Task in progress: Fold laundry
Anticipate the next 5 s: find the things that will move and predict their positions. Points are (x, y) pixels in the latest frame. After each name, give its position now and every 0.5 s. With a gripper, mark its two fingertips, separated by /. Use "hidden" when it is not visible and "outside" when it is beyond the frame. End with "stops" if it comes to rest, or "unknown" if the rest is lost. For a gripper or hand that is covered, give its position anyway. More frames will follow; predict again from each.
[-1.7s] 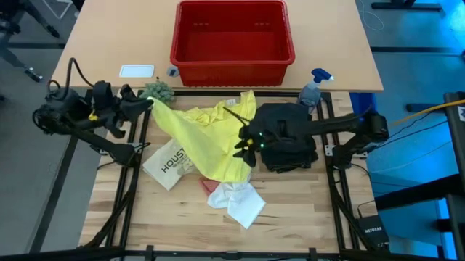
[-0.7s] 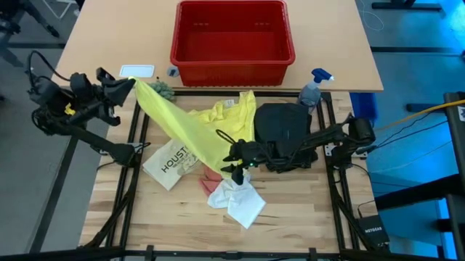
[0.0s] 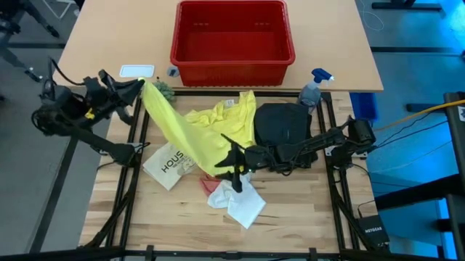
neon yellow t-shirt: (206, 132) (207, 129) (208, 126) (209, 124) (211, 122) (213, 120) (213, 117) (211, 115) (208, 112) (206, 114) (210, 130)
robot's left gripper: (145, 80)/(145, 80) (154, 77)/(154, 77) (164, 82)/(164, 82) (172, 81)/(172, 81) (175, 82)/(175, 82) (193, 76)/(193, 76) (190, 61)/(190, 61) (192, 62)/(192, 62) (181, 50)/(181, 50) (154, 59)/(154, 59) (149, 101)/(149, 101)
robot's right gripper: (216, 177)/(216, 168) (205, 180)/(205, 171) (216, 135)/(223, 129) (207, 139)/(211, 131) (206, 155)/(210, 147) (203, 169)/(209, 161) (194, 145)/(201, 140) (193, 136)/(199, 131) (199, 138)/(199, 138) (241, 130)/(241, 130) (262, 127)/(262, 127)

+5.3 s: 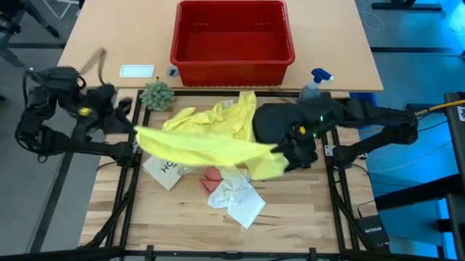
neon yellow t-shirt: (212, 139) (217, 150) (221, 167) (218, 153) (210, 115) (188, 86) (181, 75) (185, 80) (209, 129) (213, 164) (208, 182)
cream Houston tote bag: (178, 157) (178, 157) (178, 158) (176, 165) (175, 171) stops
pink cloth: (214, 175) (214, 175) hidden hidden (214, 185) (214, 185) (214, 185) (214, 185) (214, 185) (214, 185) hidden
robot's left gripper: (139, 132)/(139, 132) (150, 170)/(150, 170) (159, 222)/(159, 222) (161, 210)/(161, 210) (140, 74)/(140, 74) (92, 29)/(92, 29) (95, 19)/(95, 19) (97, 27)/(97, 27) (140, 103)/(140, 103) (144, 198)/(144, 198) (178, 240)/(178, 240)
robot's right gripper: (271, 152)/(271, 152) (280, 174)/(280, 174) (290, 200)/(290, 200) (276, 169)/(276, 169) (273, 87)/(273, 87) (252, 44)/(252, 44) (256, 29)/(256, 29) (257, 45)/(257, 45) (273, 116)/(273, 116) (290, 175)/(290, 175) (258, 215)/(258, 215)

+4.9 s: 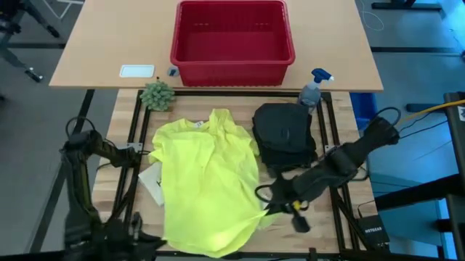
neon yellow t-shirt: (208, 181) (208, 187) (210, 194) (211, 196) (209, 192) (210, 182) (212, 173) (213, 164) (213, 160) stops
robot's left gripper: (167, 239)/(167, 239) outside outside outside outside (179, 232)/(179, 232) (180, 178)/(180, 178) (177, 145)/(177, 145) (165, 127)/(165, 127) (153, 128)/(153, 128) (147, 132)/(147, 132)
robot's right gripper: (265, 213)/(265, 213) (261, 221)/(261, 221) (281, 252)/(281, 252) (288, 254)/(288, 254) (265, 227)/(265, 227) (267, 193)/(267, 193) (259, 165)/(259, 165) (251, 127)/(251, 127) (246, 118)/(246, 118) (244, 115)/(244, 115) (245, 113)/(246, 110)

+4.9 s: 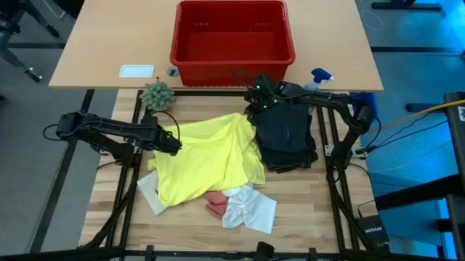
robot's left gripper: (148, 131)/(148, 131) (145, 129)/(148, 130) (145, 127)/(154, 128) (168, 160)/(171, 166) (167, 196)/(167, 201) (165, 199)/(166, 205) (169, 195)/(170, 202) (170, 201)/(170, 202) (173, 200)/(173, 200) (174, 201)/(174, 201) (171, 183)/(171, 183)
robot's right gripper: (245, 113)/(246, 111) (242, 113)/(245, 105) (238, 107)/(241, 99) (242, 125)/(242, 117) (246, 136)/(247, 126) (253, 161)/(253, 152) (255, 172)/(255, 161) (265, 184)/(264, 173) (260, 184)/(259, 173) (258, 180)/(258, 178) (260, 166)/(260, 166)

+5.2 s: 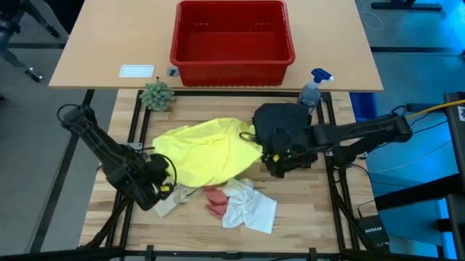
neon yellow t-shirt: (207, 152) (226, 150) (237, 153) (238, 146) (236, 140) (235, 143) (229, 124) (225, 123) (220, 125) (215, 137) (215, 163)
robot's left gripper: (169, 173)/(169, 173) (168, 139)/(168, 139) (162, 140)/(162, 140) (156, 116)/(156, 116) (164, 127)/(164, 127) (165, 118)/(165, 118) (151, 100)/(151, 100) (146, 100)/(146, 100) (150, 107)/(150, 107) (142, 105)/(142, 105) (159, 189)/(159, 189)
robot's right gripper: (260, 158)/(260, 158) (276, 120)/(276, 120) (305, 126)/(305, 126) (311, 108)/(311, 108) (307, 124)/(307, 124) (306, 117)/(306, 117) (306, 98)/(306, 98) (304, 102)/(304, 102) (295, 98)/(295, 98) (287, 98)/(287, 98) (272, 171)/(272, 171)

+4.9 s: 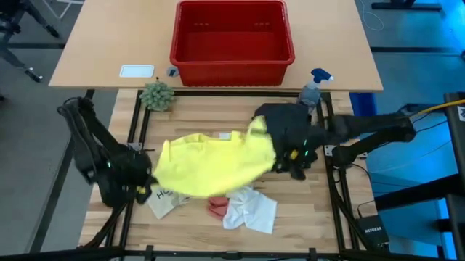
neon yellow t-shirt: (216, 161) (210, 177) (205, 189) stops
cream Houston tote bag: (176, 184) (174, 191) (170, 203) stops
pink cloth: (217, 197) (218, 201) (215, 213) stops
white cloth: (248, 206) (250, 207) (247, 217) stops
robot's left gripper: (159, 179)/(159, 179) (158, 210)/(158, 210) (139, 225)/(139, 225) (142, 223)/(142, 223) (144, 221)/(144, 221) (145, 220)/(145, 220) stops
robot's right gripper: (273, 163)/(273, 163) (270, 201)/(270, 201) (265, 226)/(265, 226) (257, 228)/(258, 225) (251, 226)/(253, 220) (238, 185)/(242, 180) (232, 177)/(235, 173) (234, 172)/(235, 171) (231, 177)/(232, 176) (228, 175)/(234, 165) (236, 172)/(238, 169)

